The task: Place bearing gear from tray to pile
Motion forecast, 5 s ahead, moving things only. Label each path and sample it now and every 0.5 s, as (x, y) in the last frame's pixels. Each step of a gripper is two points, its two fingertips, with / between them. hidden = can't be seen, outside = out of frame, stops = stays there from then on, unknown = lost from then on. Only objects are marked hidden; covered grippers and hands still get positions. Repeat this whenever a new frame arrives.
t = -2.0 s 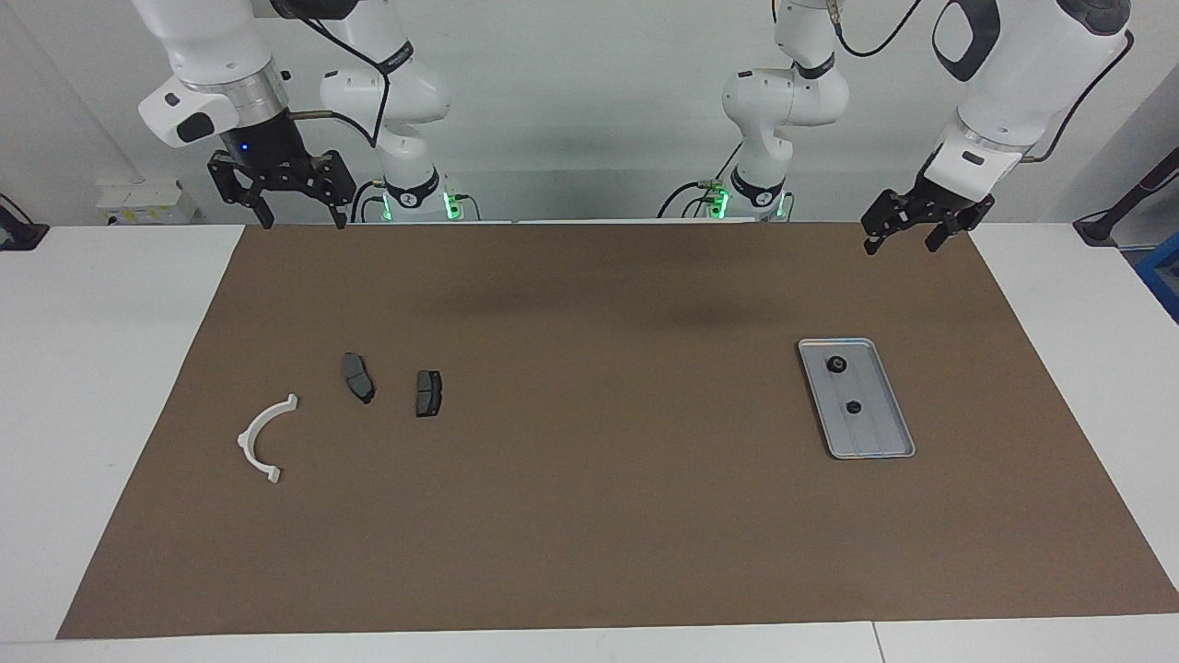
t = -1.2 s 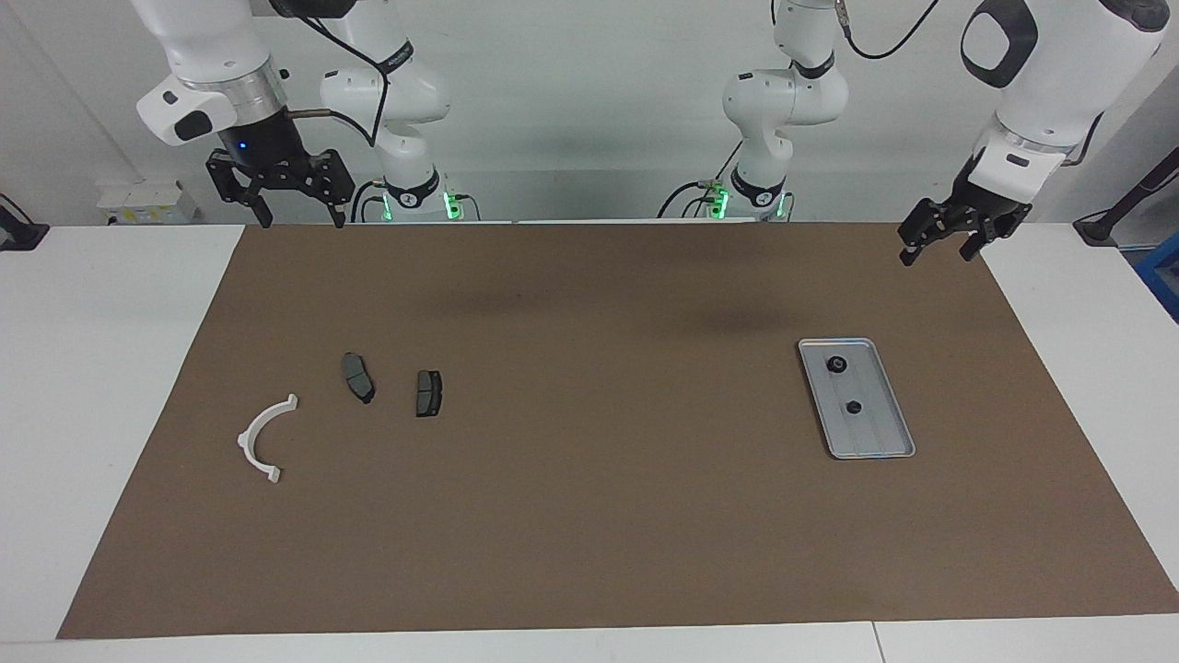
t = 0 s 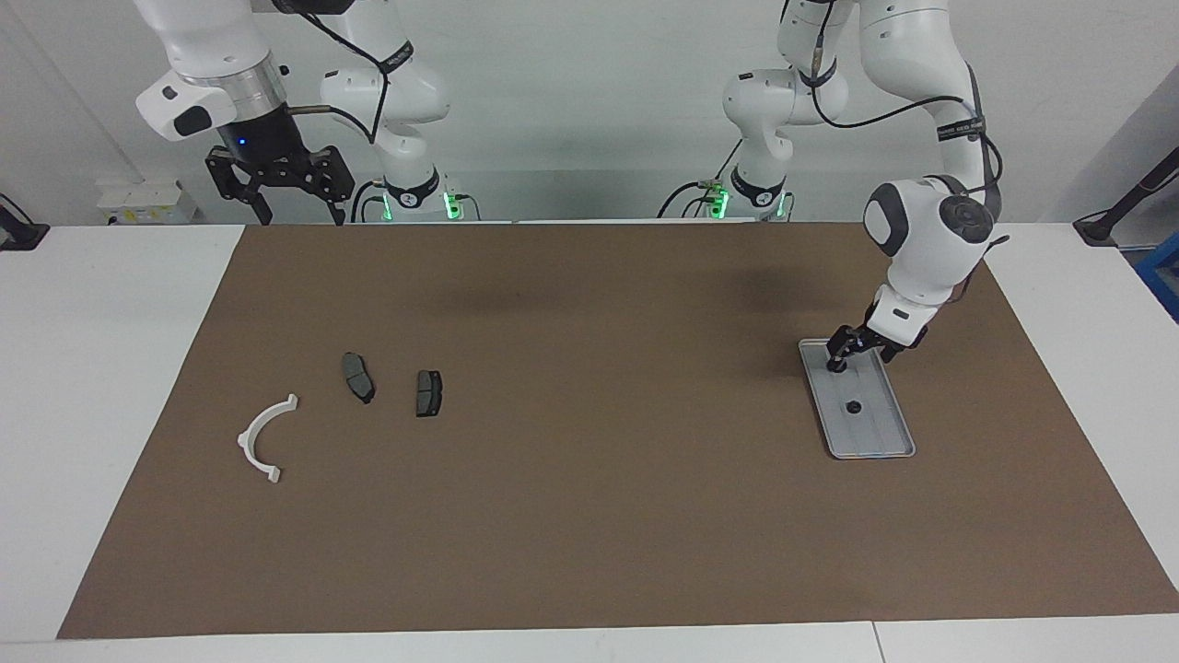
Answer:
large black bearing gear: (836, 365) (836, 365) (836, 365) (836, 365) (839, 363) (880, 348) (716, 349) (664, 374) (648, 386) stops
robot's left gripper: (838, 366)/(884, 360) (824, 365)/(868, 359) (821, 365)/(864, 358) (821, 366)/(860, 360) (833, 369)/(849, 366) (873, 349)/(892, 345) (705, 351)/(724, 347) (647, 382)/(664, 376) (642, 394)/(658, 388) stops
robot's right gripper: (270, 220)/(338, 221) (271, 219)/(340, 219) (272, 219)/(340, 219) (273, 219)/(341, 219) (315, 252)/(379, 252) (357, 303)/(416, 304) (361, 314)/(419, 316) (361, 312)/(418, 318) stops

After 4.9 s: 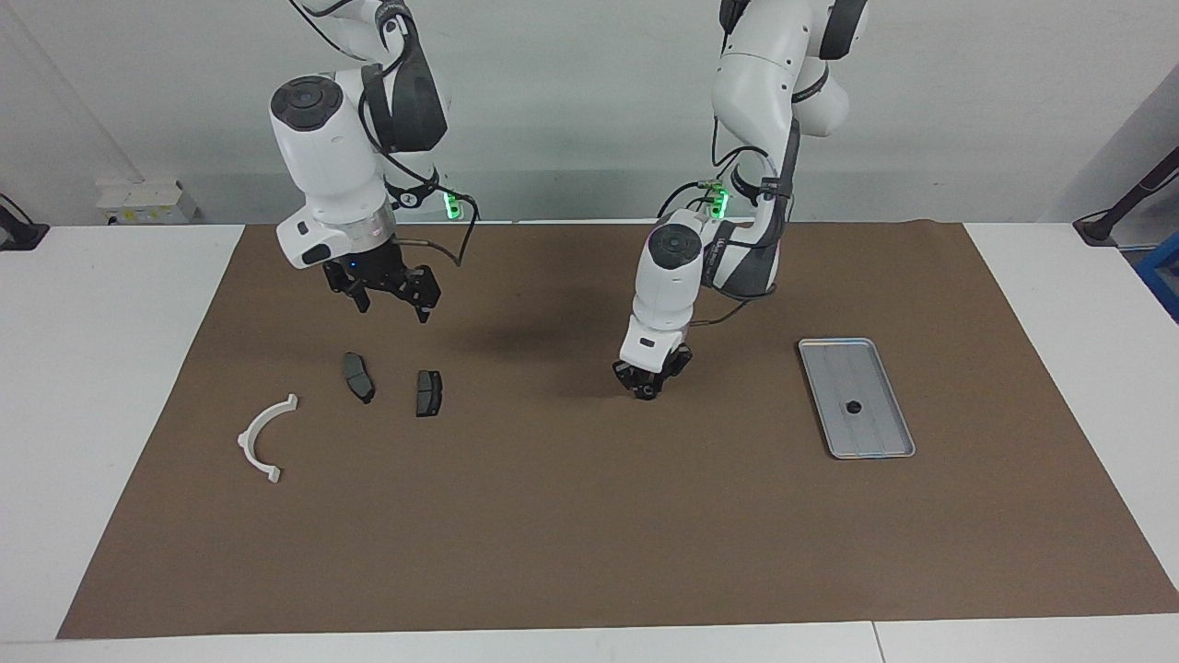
large black bearing gear: (647, 390) (647, 390) (647, 390) (647, 390) (647, 390) (647, 390) (647, 390) (647, 390) (647, 390) (651, 392) (611, 399)
small black bearing gear: (853, 407) (853, 407) (853, 407) (853, 407) (853, 407) (853, 407) (853, 407) (853, 407) (853, 407) (878, 393) (864, 379)
robot's left gripper: (638, 396)/(654, 391) (635, 396)/(654, 390) (689, 387)/(736, 372) (852, 386)/(901, 372) (858, 393)/(904, 381) (846, 399)/(890, 387) (842, 406)/(885, 395) (839, 411)/(879, 400) (847, 411)/(859, 408) (856, 402)/(868, 399) (900, 379)/(913, 376)
robot's right gripper: (368, 309)/(423, 319) (370, 309)/(426, 318) (371, 309)/(426, 318) (473, 306)/(524, 320) (557, 336)/(607, 353) (613, 374)/(660, 393) (624, 385)/(669, 404) (626, 384)/(671, 402) (628, 388)/(670, 404) (632, 393)/(666, 406) (641, 398)/(657, 404)

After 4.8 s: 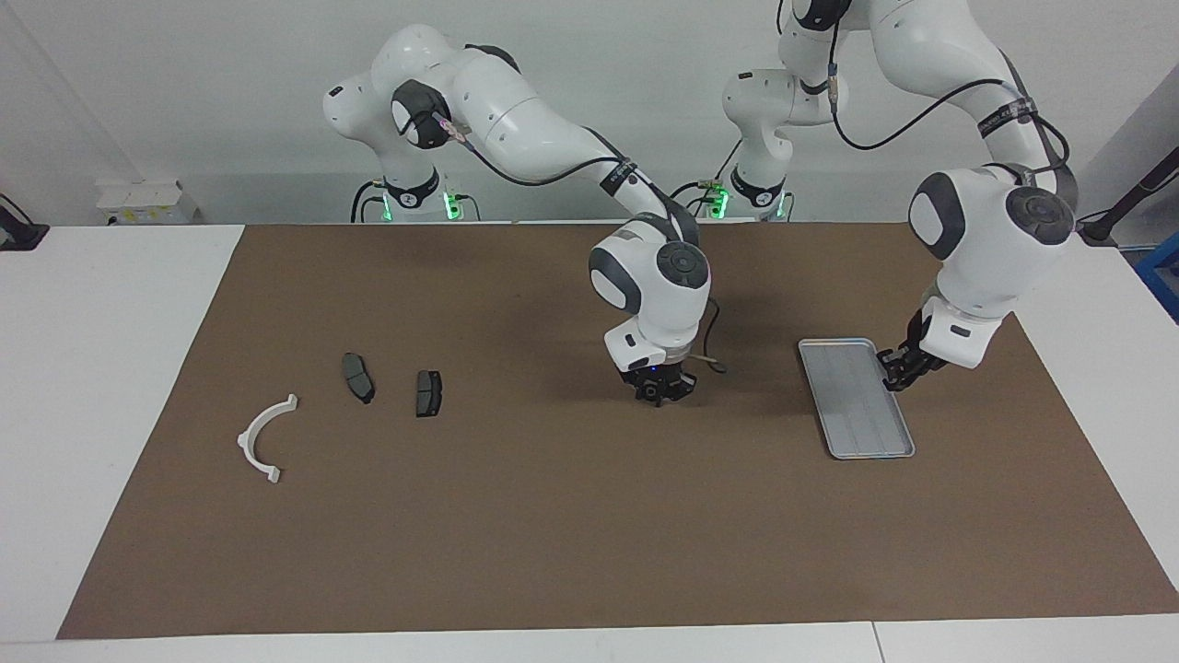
large black bearing gear: (654, 392) (544, 410) (435, 428) (354, 446) (345, 462) stops
small black bearing gear: (893, 385) (818, 369) (742, 354) (669, 351) (618, 377) (623, 389) stops
robot's left gripper: (891, 386)/(904, 383) (902, 376)/(915, 373) (823, 366)/(836, 363) (651, 341)/(664, 337) (613, 386)/(625, 382) (617, 393)/(628, 389) (616, 394)/(628, 391) (643, 390)/(689, 375) (808, 366)/(861, 355) (886, 363)/(937, 351) (936, 310)/(990, 298)
robot's right gripper: (639, 397)/(659, 404) (603, 395)/(620, 401) (389, 408)/(412, 407) (342, 459)/(364, 456) (333, 471)/(353, 469) (324, 471)/(362, 466) (342, 404)/(404, 397) (413, 355)/(475, 356) (525, 350)/(580, 361) (589, 372)/(636, 387) (593, 387)/(639, 403)

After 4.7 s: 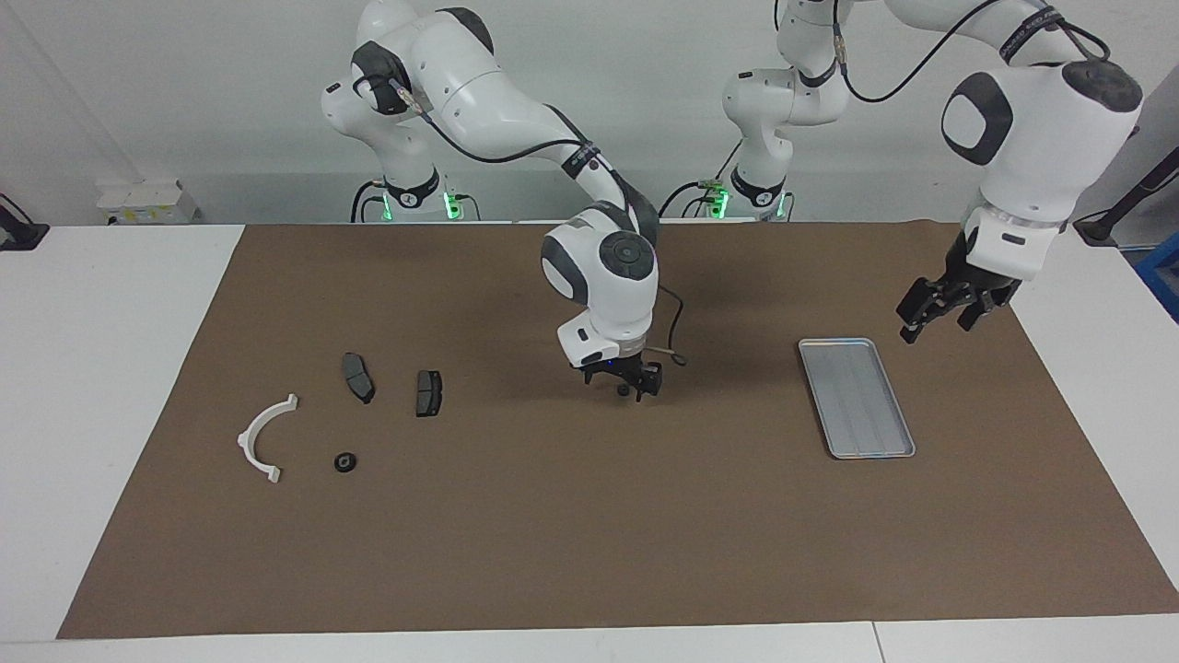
small black bearing gear: (623, 389) (625, 390) (627, 392) (609, 394) (490, 407) (420, 437) (408, 458) stops
robot's left gripper: (912, 338)/(965, 326) (955, 285)/(1010, 274) (933, 246)/(988, 237) (897, 260)/(954, 254) (896, 269)/(953, 262) (898, 263)/(955, 257) (893, 264)/(951, 259) (894, 264)/(952, 258) (888, 258)/(946, 253) (882, 249)/(938, 244) (881, 249)/(938, 243)
robot's right gripper: (590, 382)/(637, 398) (596, 388)/(642, 403) (608, 392)/(640, 402) (616, 395)/(627, 399) (480, 402)/(494, 404) (408, 447)/(423, 447) (397, 466)/(411, 465) (393, 467)/(417, 465) (365, 457)/(421, 453) (336, 444)/(394, 442) (303, 354)/(367, 355)

